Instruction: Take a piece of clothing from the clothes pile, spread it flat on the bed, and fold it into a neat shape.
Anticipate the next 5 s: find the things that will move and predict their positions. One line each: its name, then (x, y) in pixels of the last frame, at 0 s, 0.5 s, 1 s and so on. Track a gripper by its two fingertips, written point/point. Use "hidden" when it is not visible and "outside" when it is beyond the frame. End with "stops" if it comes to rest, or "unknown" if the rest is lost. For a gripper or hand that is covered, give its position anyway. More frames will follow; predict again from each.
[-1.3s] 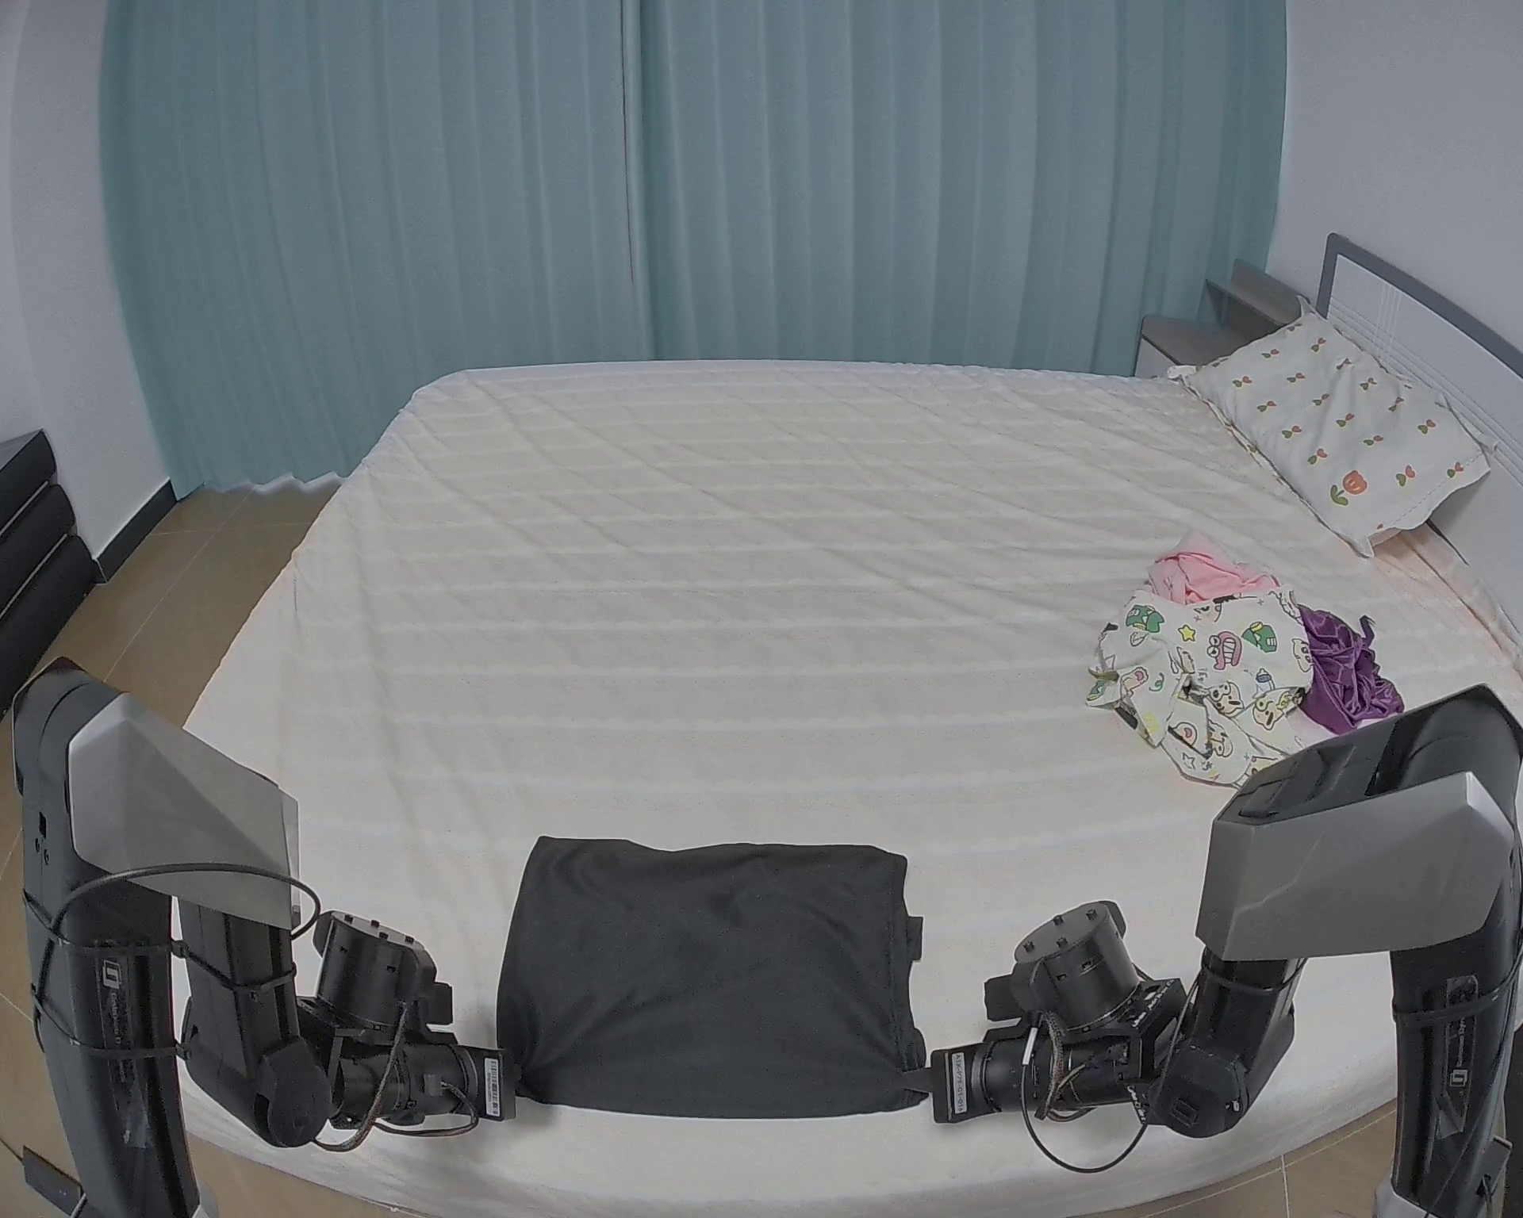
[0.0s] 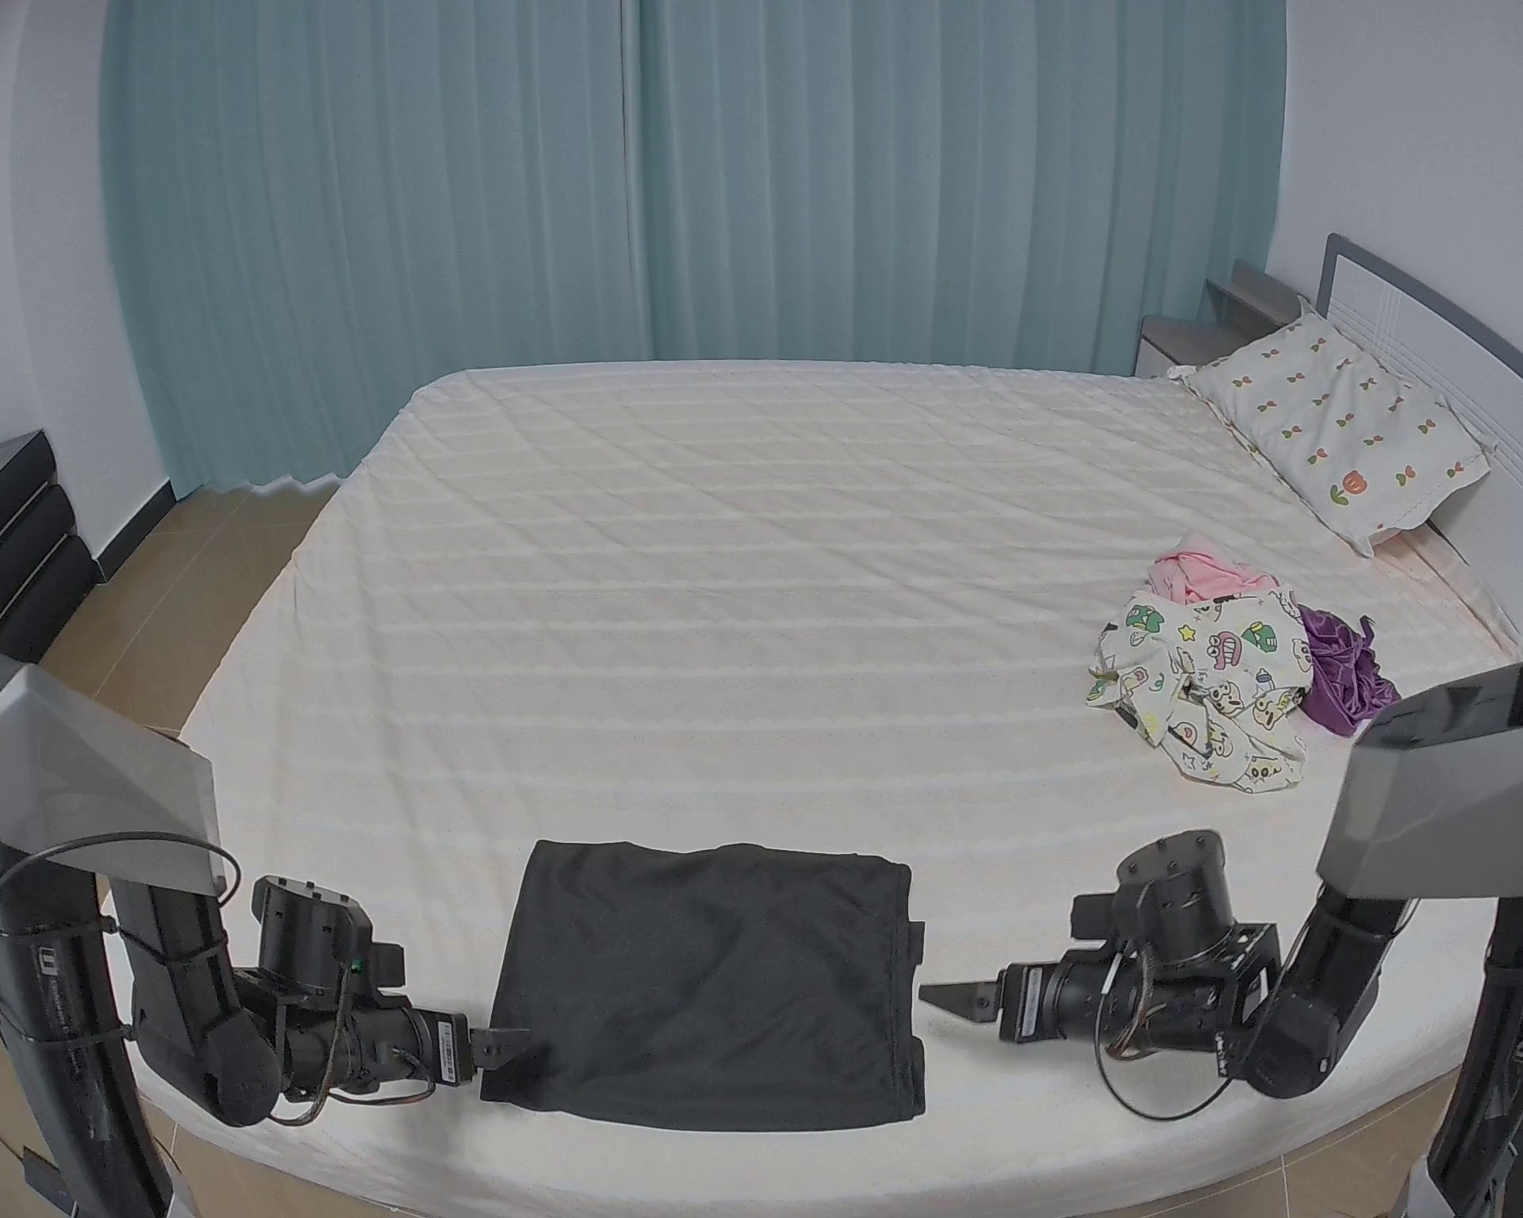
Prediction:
robot's left gripper: (424, 1021)/(524, 1036) (358, 906)/(449, 882) (281, 903)/(367, 877) (216, 973)/(297, 961) (105, 1011)/(187, 1030) (47, 1001)/(146, 1041) (42, 1000)/(141, 1040) (78, 1016)/(188, 1080) stops
robot's right gripper: (923, 988)/(1018, 984) (1073, 828)/(1165, 847) (1250, 870)/(1326, 884) (1365, 975)/(1426, 967) (1429, 993)/(1493, 965) (1456, 997)/outside (1423, 1034)/(1507, 972) stops

